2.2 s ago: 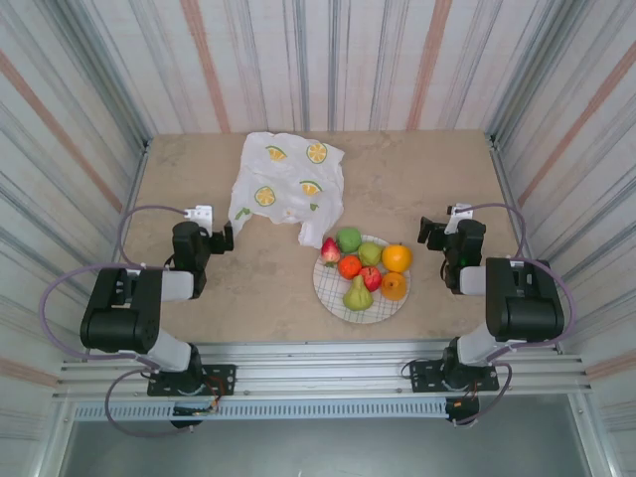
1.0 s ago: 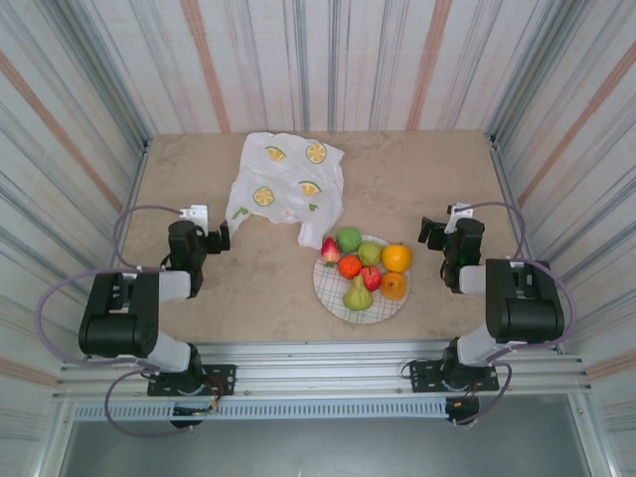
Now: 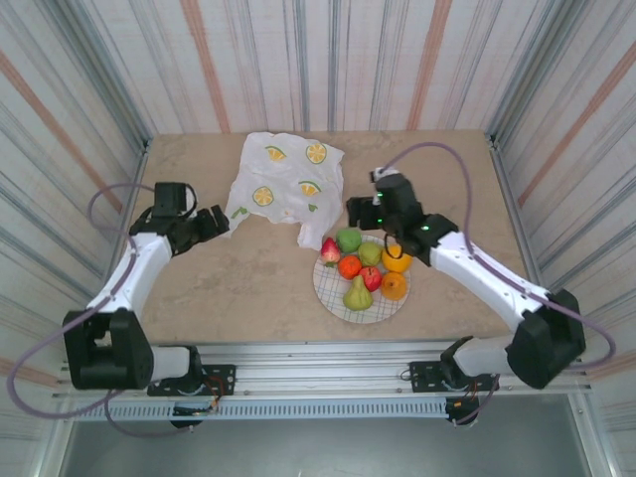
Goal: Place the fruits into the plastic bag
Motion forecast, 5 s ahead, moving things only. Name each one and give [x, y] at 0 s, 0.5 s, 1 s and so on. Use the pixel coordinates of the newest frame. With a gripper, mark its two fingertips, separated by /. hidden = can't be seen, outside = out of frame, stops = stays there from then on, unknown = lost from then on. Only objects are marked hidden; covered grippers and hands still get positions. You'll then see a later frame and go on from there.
white plastic bag with lemon print: [287, 185] [276, 185] [265, 186] [253, 187] [261, 186] [263, 191] [257, 202] [264, 200] [271, 197] [280, 199] [276, 196]
robot's left gripper: [196, 236]/[227, 222] [214, 229]/[240, 223] [232, 237]/[236, 236] [204, 241]/[234, 241] [258, 203]/[280, 222] [274, 193]/[274, 194] [261, 192]/[261, 192] [261, 188]/[261, 188] [252, 192]/[253, 191] [237, 203]/[238, 203] [254, 188]/[254, 188]
robot's right gripper: [349, 205]/[381, 202] [302, 227]/[330, 222] [315, 219]/[315, 219] [305, 201]/[305, 201] [306, 187]/[306, 187] [312, 170]/[320, 170] [336, 190]/[361, 188] [291, 209]/[318, 206] [306, 184]/[314, 183] [328, 184]/[332, 183] [296, 187]/[307, 185]

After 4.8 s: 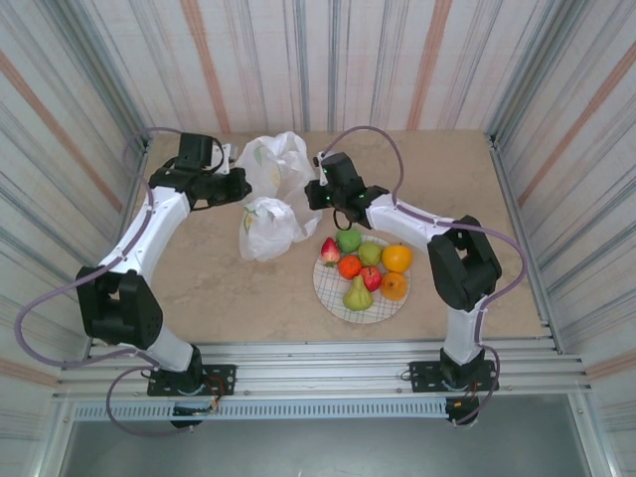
white plastic bag with lemon print: [277, 196] [275, 196] [262, 204] [265, 209] [265, 207] [266, 207] [266, 207] [267, 206] [270, 204] [269, 208] [269, 211]
green pear: [358, 295] [358, 295] [358, 295] [358, 295] hidden [357, 295] [353, 292] [335, 268] [297, 220] hidden hidden
robot's left gripper: [250, 189]/[250, 189] [252, 185]/[252, 185] [254, 193]/[254, 193] [256, 198]/[256, 198] [257, 197]/[257, 197] [258, 196]/[258, 196] [258, 196]/[258, 196] [259, 195]/[260, 195] [262, 193]/[262, 193] [276, 196]/[276, 196] [275, 196]/[275, 196]
robot's right gripper: [307, 190]/[316, 189] [299, 199]/[327, 196] [339, 225]/[373, 220] [336, 292]/[367, 281] [342, 305]/[379, 300] [343, 296]/[377, 295] [346, 297]/[369, 296] [323, 264]/[345, 262] [282, 218]/[301, 216] [269, 203]/[288, 208] [259, 210]/[284, 218]

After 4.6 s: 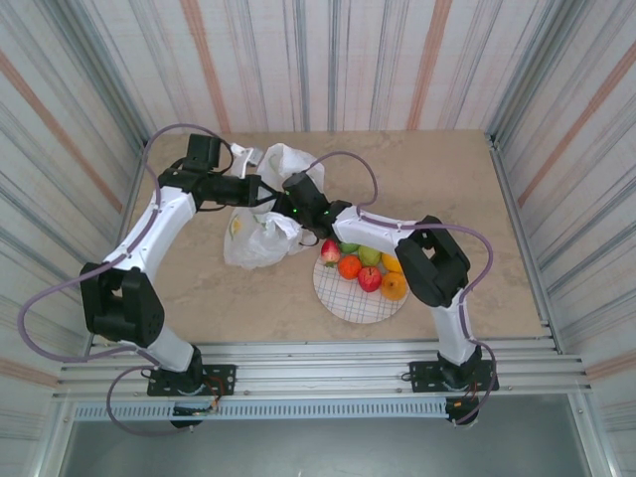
medium orange: [394, 286] [394, 286] [394, 286] [394, 286] [394, 286] hidden [394, 286] [393, 287] [397, 288] [377, 262] hidden
robot's right gripper: [268, 205]/[289, 211] [259, 212]/[283, 219] [286, 216]/[314, 216] [332, 233]/[366, 228] [376, 282]/[415, 276] [383, 285]/[417, 286] [387, 283]/[414, 285] [382, 285]/[411, 285] [385, 285]/[407, 285] [378, 260]/[400, 260] [303, 228]/[323, 226]

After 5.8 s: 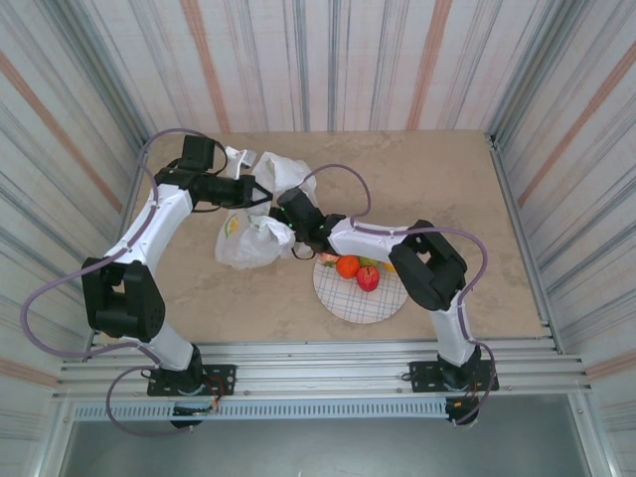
red apple: [368, 278] [368, 278] [368, 278] [368, 278] [368, 278] [368, 278] hidden hidden hidden hidden [318, 226]
robot's right gripper: [264, 220]/[282, 224] [249, 220]/[269, 227] [246, 225]/[270, 231] [277, 220]/[302, 224] [293, 218]/[319, 220] [344, 247]/[373, 245] [359, 284]/[393, 279] [358, 282]/[383, 278] [362, 283]/[381, 280] [342, 248]/[361, 246] [293, 223]/[310, 223]

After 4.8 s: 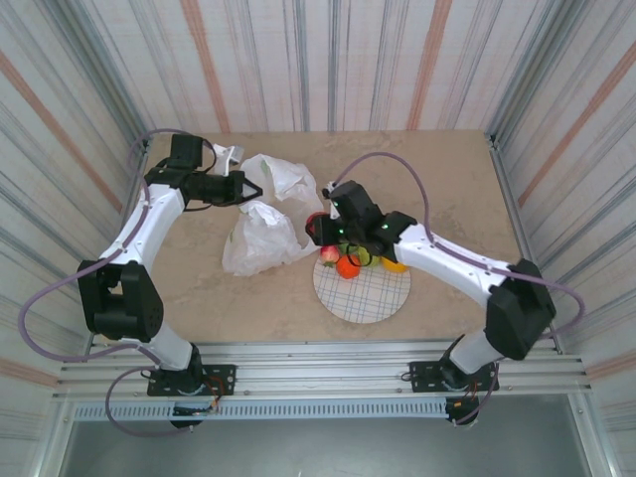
white plastic bag with lemon print: [272, 217] [266, 215] [260, 214] stops
strawberry: [329, 251] [329, 251] [329, 251] [329, 251] [329, 251] [329, 251] hidden hidden hidden hidden [294, 209]
robot's right gripper: [309, 229]/[326, 227] [274, 221]/[290, 223] [252, 221]/[272, 225] [254, 221]/[274, 225] [280, 218]/[301, 222] [315, 238]/[340, 236] [313, 248]/[337, 244] [317, 254]/[339, 248] [319, 257]/[336, 252] [321, 239]/[337, 236] [285, 209]/[300, 210]

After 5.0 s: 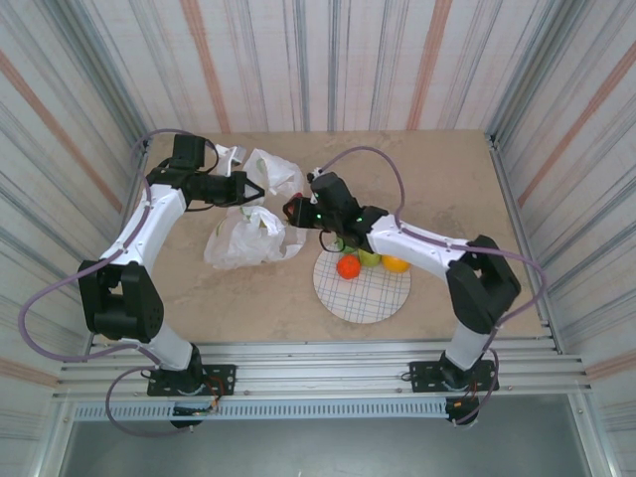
robot's right gripper: [286, 209]/[300, 210] [258, 214]/[272, 219] [244, 214]/[262, 222] [250, 216]/[270, 224] [271, 223]/[290, 227] [302, 228]/[323, 230] [326, 261]/[353, 257] [332, 270]/[360, 262] [331, 272]/[358, 264] [333, 267]/[354, 261] [319, 247]/[338, 242]

